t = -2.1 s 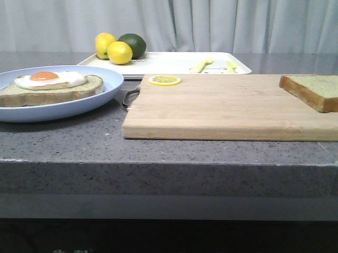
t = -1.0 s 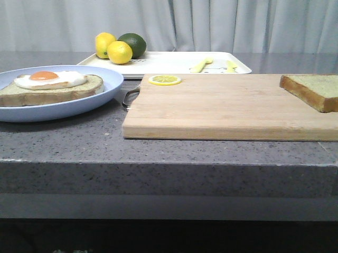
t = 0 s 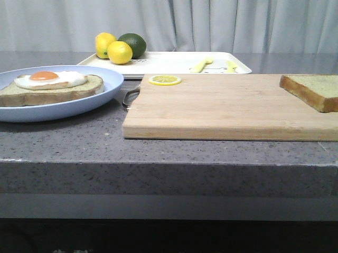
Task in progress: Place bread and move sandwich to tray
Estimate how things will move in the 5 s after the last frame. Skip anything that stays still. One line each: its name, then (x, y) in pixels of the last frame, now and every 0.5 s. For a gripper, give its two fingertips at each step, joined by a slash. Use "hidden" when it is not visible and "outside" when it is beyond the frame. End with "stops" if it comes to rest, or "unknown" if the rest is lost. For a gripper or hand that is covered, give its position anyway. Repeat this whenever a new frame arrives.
plain bread slice: (323, 91) (323, 91) (323, 91) (323, 91) (323, 91) (323, 91) (323, 91) (323, 89) (298, 61) (190, 16) (66, 22)

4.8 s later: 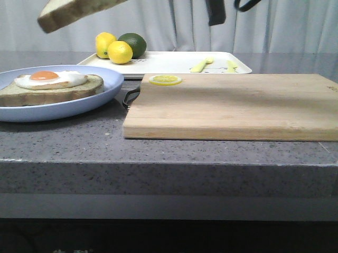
plain bread slice: (89, 4) (44, 42) (39, 56) (37, 59) (48, 64) (51, 67) stops
right gripper: outside (70, 13)/(86, 25) (63, 30)/(79, 42) (67, 10)/(86, 33) outside outside outside outside outside outside outside

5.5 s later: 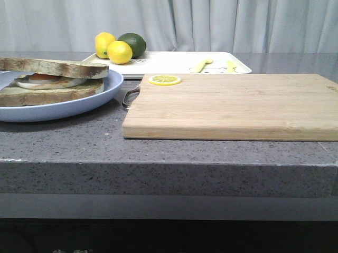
plain bread slice: (52, 68) (57, 67) (77, 26) (109, 21) (134, 20) (132, 37) (131, 43) (130, 45) stops
blue plate: (49, 94) (52, 95) (67, 56) (102, 45) (130, 41) (126, 58) (125, 62) stops
egg-topped bread slice: (50, 93) (54, 93) (69, 53) (104, 44) (132, 40) (130, 57) (128, 60) stops
fried egg: (51, 80) (55, 81) (72, 41) (105, 33) (132, 31) (129, 48) (128, 52) stops
left gripper: outside outside (11, 41)/(4, 52) (53, 41)/(46, 47) (88, 43)/(80, 47) (86, 48)/(76, 55) (75, 20)/(57, 29) outside outside outside outside

